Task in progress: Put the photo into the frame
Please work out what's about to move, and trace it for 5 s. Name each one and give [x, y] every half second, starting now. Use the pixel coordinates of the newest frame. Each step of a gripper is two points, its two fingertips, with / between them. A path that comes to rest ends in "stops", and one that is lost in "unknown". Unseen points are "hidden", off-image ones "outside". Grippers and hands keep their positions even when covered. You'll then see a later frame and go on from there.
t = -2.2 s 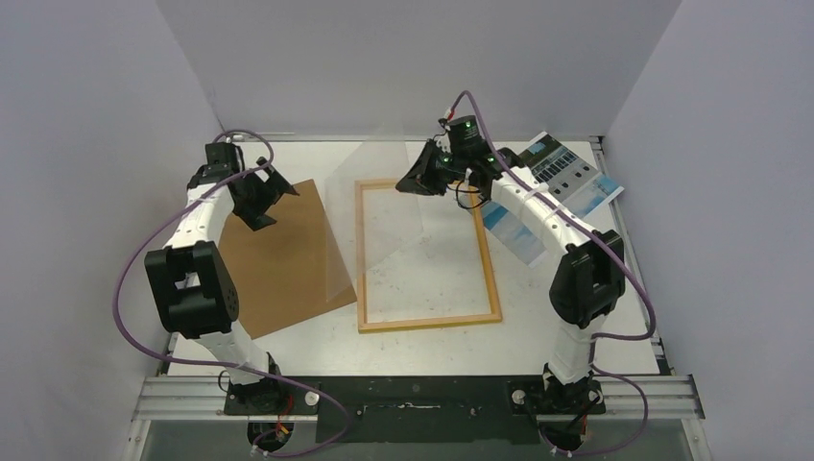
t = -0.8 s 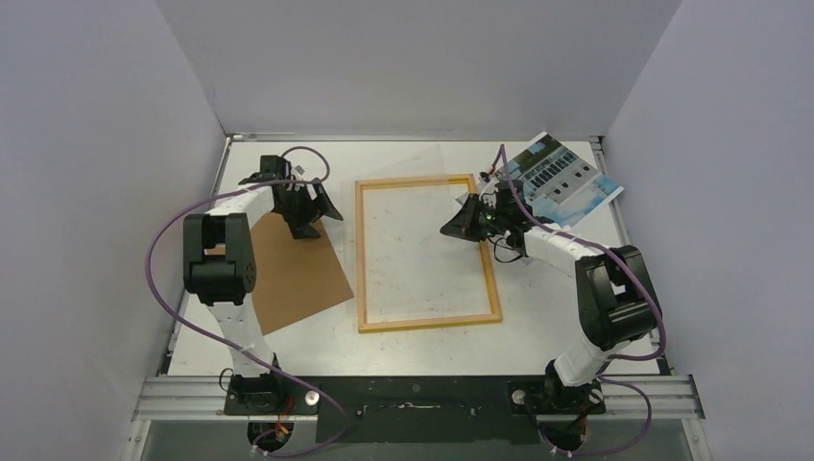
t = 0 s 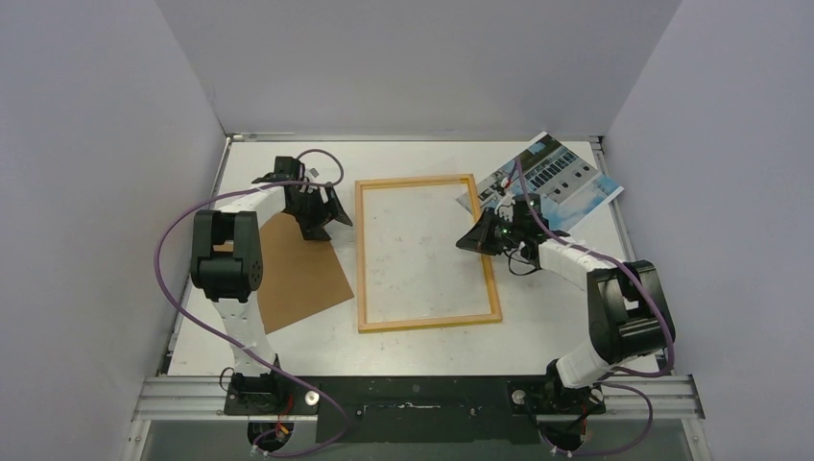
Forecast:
robot's left gripper: [331, 237]/[351, 223] [340, 237]/[356, 228] [345, 236]/[356, 229] [350, 236]/[359, 230] stops
robot's right gripper: [458, 244]/[460, 245] [462, 247]/[464, 248] [465, 250]/[467, 251] [465, 251]/[467, 251] [466, 251]/[467, 252] [464, 252]/[466, 253] [464, 252]/[466, 253] [462, 252]/[465, 254] [459, 251]/[471, 256] [462, 247]/[479, 253] [477, 246]/[496, 251]

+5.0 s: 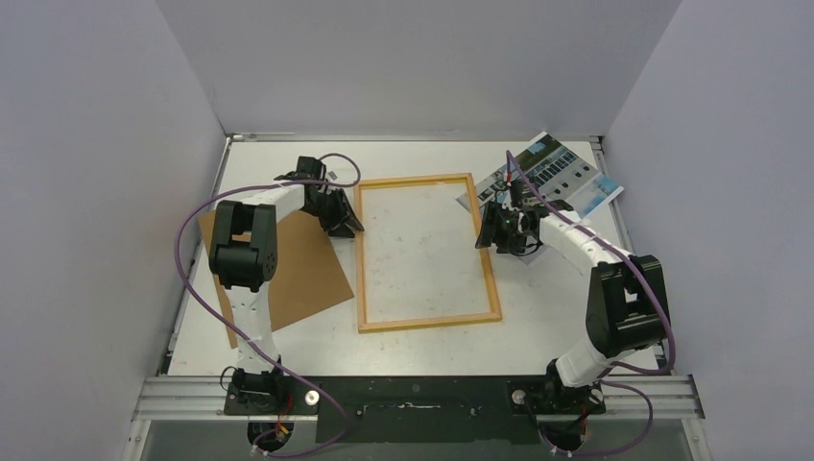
robot's left gripper: [355, 235]/[363, 230] [354, 235]/[365, 228] [354, 236]/[365, 228] [345, 237]/[357, 230] [334, 232]/[351, 223] [336, 214]/[355, 203] [376, 195]/[393, 186] [469, 194]/[485, 191] [498, 219]/[511, 219] [510, 236]/[522, 238] [502, 236]/[513, 237]
robot's right gripper: [478, 246]/[497, 251] [473, 256]/[494, 261] [474, 262]/[488, 265] [464, 266]/[478, 268] [469, 236]/[490, 240] [560, 208]/[581, 225] [569, 221]/[584, 242] [558, 240]/[566, 261] [553, 250]/[560, 270] [548, 250]/[554, 271] [540, 234]/[544, 256]

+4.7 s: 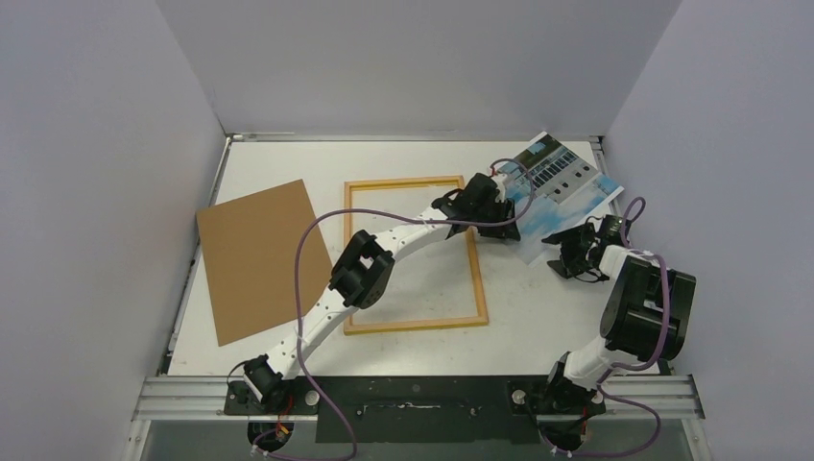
clear plastic sheet: [412, 256] [412, 256] [412, 256] [403, 261] [394, 266] [385, 271] stops
wooden picture frame: [412, 255] [412, 255] [412, 255] [403, 260] [394, 265] [385, 270] stops
blue building photo: [539, 197] [533, 191] [533, 191] [529, 194] [525, 198] [522, 201] [526, 213] stops
robot's left gripper: [507, 236]/[518, 237] [498, 235]/[510, 236] [497, 236]/[508, 236] [486, 245]/[497, 247] [463, 253]/[474, 254] [457, 246]/[469, 245] [460, 227]/[473, 226] [458, 202]/[477, 204] [447, 208]/[472, 213] [445, 211]/[470, 218] [448, 220]/[470, 220]
robot's right gripper: [544, 242]/[549, 263] [538, 230]/[541, 251] [548, 231]/[557, 252] [539, 204]/[559, 218] [522, 226]/[547, 237] [515, 250]/[540, 257] [524, 280]/[549, 290] [517, 260]/[542, 273] [514, 252]/[535, 270] [520, 266]/[539, 287] [516, 258]/[531, 281]

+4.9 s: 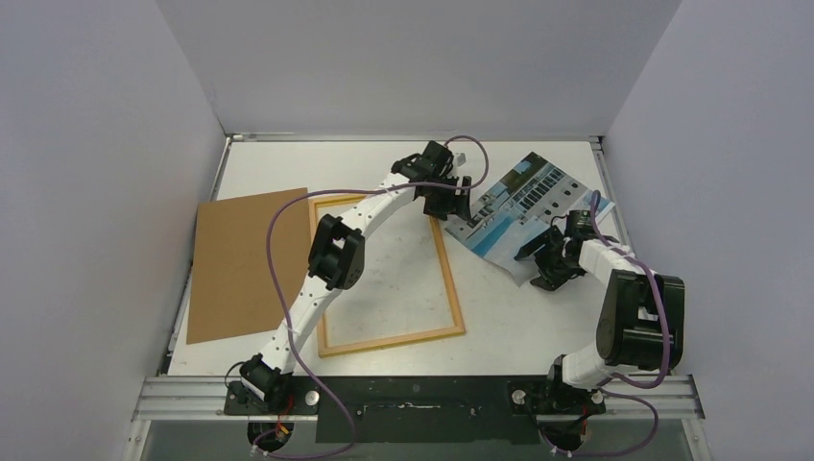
blue building photo: [528, 216] [532, 215] [529, 210] [527, 201] [517, 190] [516, 190] [516, 190] [519, 191] [520, 191] [515, 188] [511, 185]
robot's left gripper: [448, 219]/[470, 220] [451, 223]/[471, 222] [452, 225]/[472, 223] [452, 225]/[472, 223] [453, 225]/[472, 224] [453, 225]/[472, 224] [459, 225]/[479, 226] [474, 226]/[490, 229] [481, 221]/[496, 224] [477, 226]/[492, 229] [475, 226]/[490, 229]
robot's right gripper: [516, 259]/[531, 282] [507, 244]/[523, 272] [508, 232]/[521, 261] [516, 225]/[525, 255] [531, 232]/[541, 261] [550, 228]/[565, 256] [572, 229]/[594, 254] [568, 222]/[587, 244] [563, 217]/[582, 238] [559, 214]/[578, 235] [539, 209]/[560, 229]

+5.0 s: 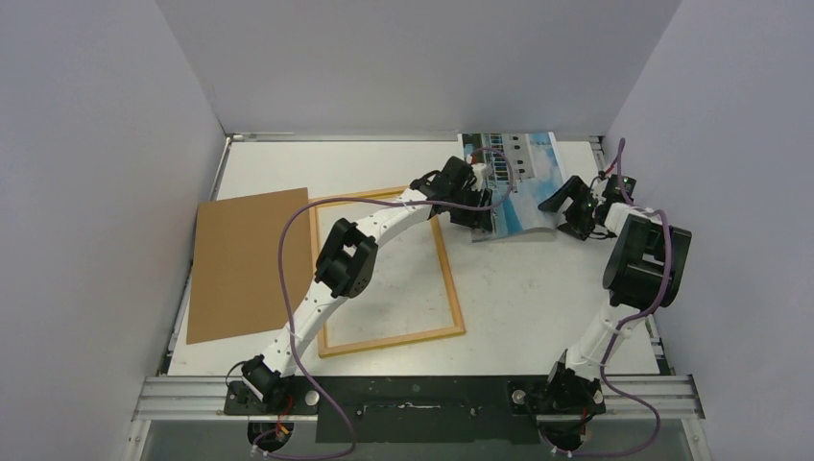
blue building photo: [511, 185] [511, 183] [511, 183] [511, 183] [506, 182] [503, 181] [502, 182] [518, 175] [530, 185] [508, 199] [492, 195]
robot's left gripper: [475, 226]/[490, 229] [475, 227]/[490, 230] [473, 227]/[488, 231] [465, 223]/[479, 226] [454, 216]/[469, 220] [448, 213]/[463, 216] [446, 215]/[463, 219] [428, 179]/[451, 184] [407, 167]/[433, 171] [399, 175]/[426, 186] [458, 185]/[472, 218]
robot's right gripper: [539, 208]/[558, 229] [536, 198]/[551, 221] [539, 192]/[552, 214] [552, 203]/[560, 221] [548, 213]/[552, 222] [543, 213]/[545, 218] [539, 213]/[540, 215] [551, 192]/[552, 194] [554, 181]/[555, 183] [540, 188]/[540, 191] [537, 176]/[536, 180]

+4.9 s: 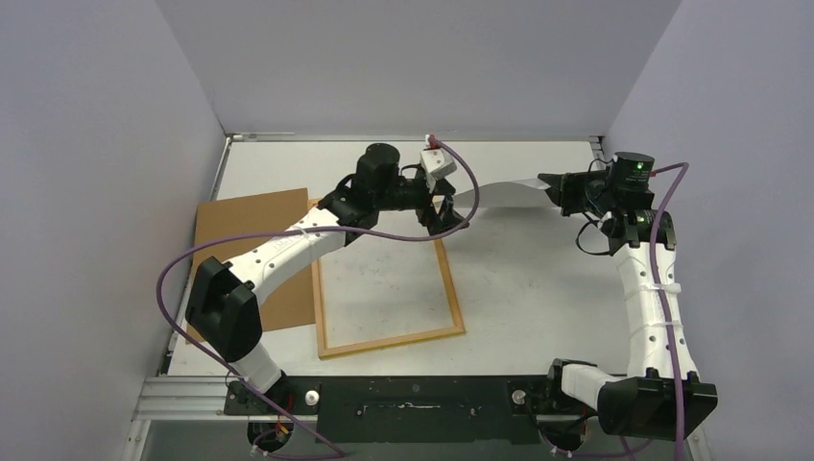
blue building photo: [493, 195] [483, 195] [478, 192] [477, 194] [482, 172] [479, 160] [465, 176] [451, 192] [443, 202] [435, 200] [430, 209]
robot's left gripper: [454, 188]/[468, 220] [462, 169]/[475, 195] [473, 185]/[478, 199] [479, 189]/[480, 192] [462, 174]/[464, 176] [453, 143]/[454, 145] [422, 164]/[422, 167] [411, 172]/[411, 176] [406, 178]/[406, 181] [398, 175]/[398, 178] [393, 154]/[395, 173]
robot's right gripper: [540, 176]/[540, 180] [529, 173]/[529, 177] [524, 171]/[524, 174] [524, 167]/[523, 171] [536, 128]/[528, 168] [524, 92]/[546, 98] [509, 139]/[536, 114] [490, 184]/[505, 152] [485, 203]/[493, 183] [483, 202]/[486, 194] [482, 196]/[483, 194]

